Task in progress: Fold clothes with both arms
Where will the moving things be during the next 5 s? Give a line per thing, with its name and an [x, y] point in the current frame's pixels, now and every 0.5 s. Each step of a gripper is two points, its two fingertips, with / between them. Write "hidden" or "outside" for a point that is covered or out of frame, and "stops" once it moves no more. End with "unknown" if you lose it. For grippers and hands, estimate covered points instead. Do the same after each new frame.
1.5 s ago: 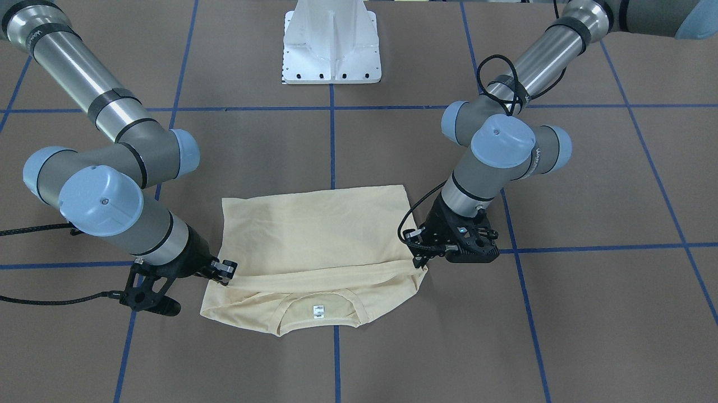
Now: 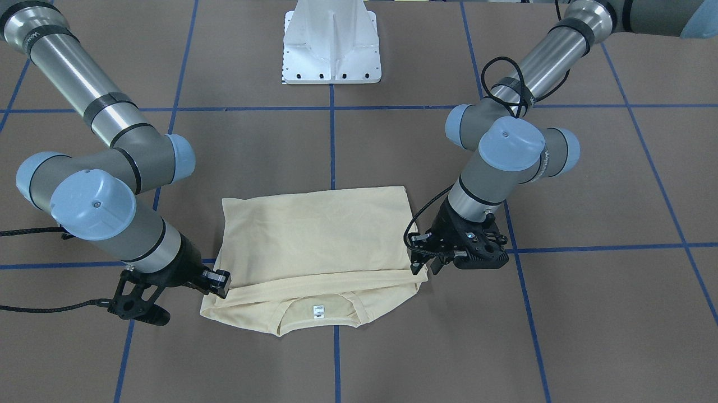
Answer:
cream T-shirt: [317, 256] [317, 256] [317, 256] [317, 256] [317, 256] [317, 256] [312, 251] [307, 246] [301, 241] [284, 221] [266, 199]
robot's left gripper: [432, 271]/[414, 271] [447, 260]/[407, 258] [451, 241]/[410, 238] [451, 237]/[409, 234] [454, 234]/[412, 231] [455, 234]/[414, 230] stops
robot's right gripper: [225, 294]/[211, 291] [240, 283]/[201, 277] [250, 238]/[214, 234] [250, 221]/[216, 216] [250, 215]/[216, 208] [252, 211]/[221, 205] [245, 209]/[235, 207] [235, 199]/[235, 199] [221, 179]/[221, 179] [208, 148]/[208, 148] [203, 116]/[203, 116]

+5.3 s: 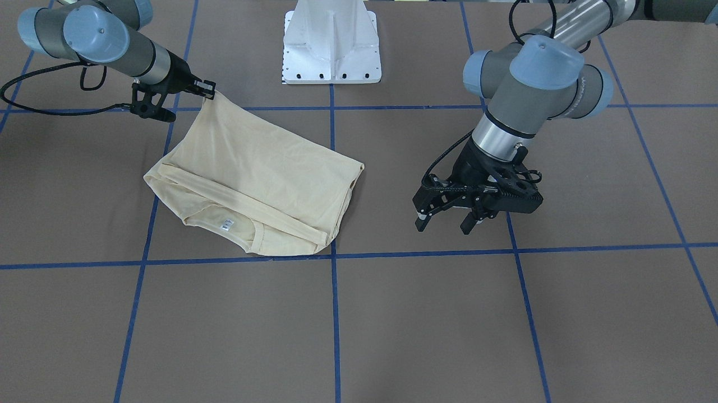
cream T-shirt: [255, 185] [252, 166] [250, 149] stops
robot's left gripper: [462, 232]/[420, 229] [464, 231]/[422, 227] [463, 228]/[421, 224] [461, 226]/[419, 222] [422, 191]/[384, 186] [370, 142]/[336, 138] [364, 135]/[331, 130] [366, 141]/[335, 137] [364, 144]/[337, 141] [360, 149]/[336, 146] [358, 154]/[334, 151]
robot's right gripper: [212, 96]/[212, 96] [221, 79]/[220, 79] [232, 58]/[231, 57] [237, 66]/[222, 60] [227, 107]/[197, 95] [201, 139]/[170, 132] [179, 156]/[144, 154] [172, 161]/[135, 160] [170, 163]/[133, 161] stops

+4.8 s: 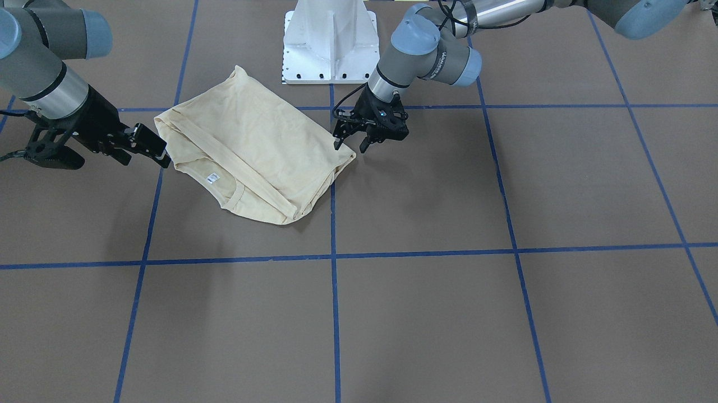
cream T-shirt: [250, 151] [250, 151] [250, 151] [250, 151] [250, 151] [253, 153] [264, 162] [275, 171] [287, 184] [300, 203] [314, 221]
robot's left gripper: [359, 152]/[335, 148] [358, 156]/[334, 153] [356, 157]/[334, 154] [352, 158]/[335, 156] [346, 158]/[338, 157] [341, 158]/[340, 158] [353, 176]/[351, 176] [357, 204]/[356, 204] [371, 235]/[370, 235] [370, 263]/[368, 263] [377, 291]/[376, 291]
robot's right gripper: [168, 165]/[131, 162] [166, 165]/[130, 162] [166, 165]/[130, 163] [166, 165]/[129, 162] [165, 166]/[128, 163] [163, 168]/[127, 164] [161, 168]/[125, 165] [158, 170]/[122, 166] [157, 172]/[120, 168] stops

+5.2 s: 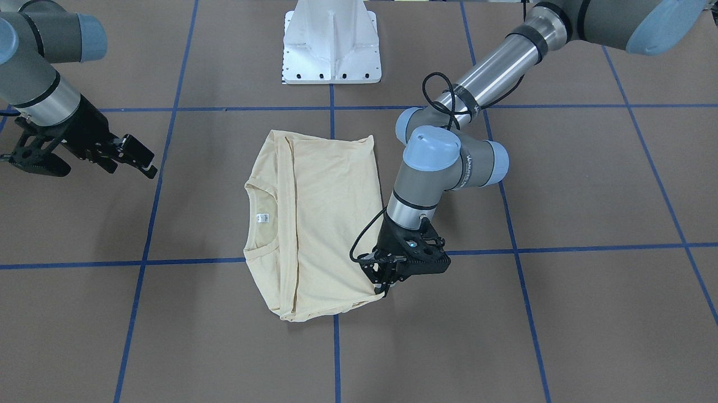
robot's left gripper: [380, 295]/[378, 295] [394, 297]/[371, 299] [428, 281]/[387, 283] [476, 232]/[436, 230] [505, 207]/[465, 203] [510, 202]/[471, 197] [509, 201]/[469, 197] [507, 201]/[467, 197] [505, 202]/[466, 198] [504, 202]/[465, 198] [500, 200]/[460, 196]
robot's right gripper: [154, 175]/[117, 171] [156, 176]/[119, 171] [185, 171]/[147, 171] [243, 165]/[201, 168] [280, 154]/[239, 160] [295, 153]/[258, 161] [302, 151]/[266, 160] [298, 151]/[263, 158] [296, 150]/[261, 157] [294, 149]/[259, 157] [289, 151]/[254, 158]

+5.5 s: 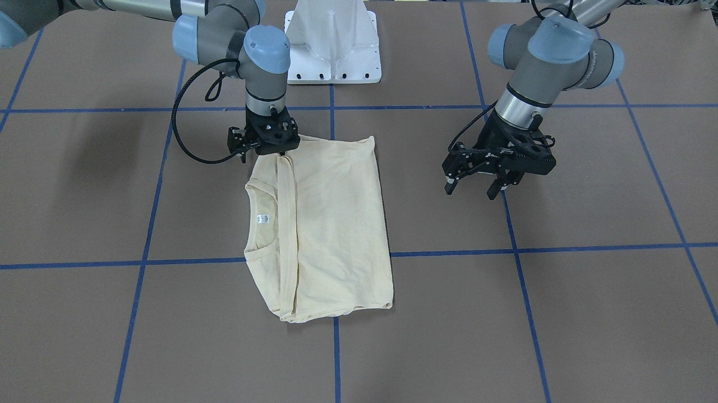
robot's left gripper: [488, 198]/[449, 193] [481, 196]/[442, 191] [480, 197]/[442, 191] [482, 199]/[443, 193] [482, 200]/[443, 195] [481, 201]/[442, 196] [478, 204]/[440, 199] stops
robot's right gripper: [280, 154]/[245, 161] [266, 152]/[229, 158] [265, 149]/[228, 156] [288, 160]/[250, 169] [297, 181]/[261, 191] [294, 184]/[258, 194] [287, 187]/[250, 196] [275, 192]/[237, 200] [260, 183]/[220, 191] [270, 182]/[230, 191] [291, 217]/[250, 227]

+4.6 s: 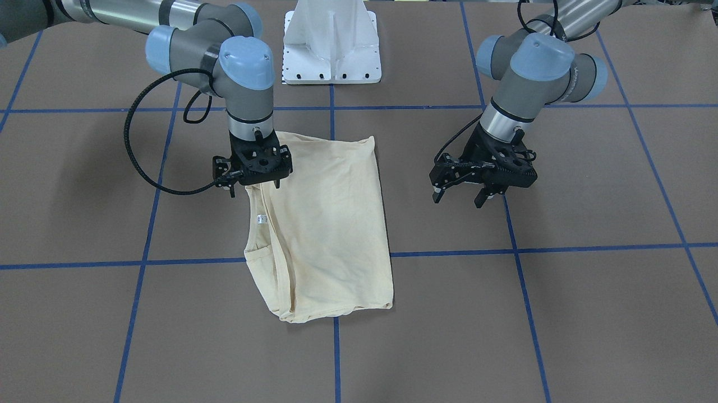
robot's left gripper: [475, 206]/[436, 201] [474, 207]/[436, 202] [475, 208]/[436, 203] [474, 212]/[436, 206] [472, 213]/[434, 207] [460, 204]/[424, 198] [405, 157]/[374, 154] [377, 135]/[351, 136] [374, 140]/[349, 142] [373, 143]/[351, 144] [374, 146]/[353, 147]
robot's right gripper: [276, 188]/[235, 197] [293, 225]/[252, 234] [282, 246]/[241, 255] [268, 256]/[227, 265] [251, 267]/[207, 278] [250, 247]/[206, 259] [252, 205]/[208, 216] [261, 188]/[218, 195] stops

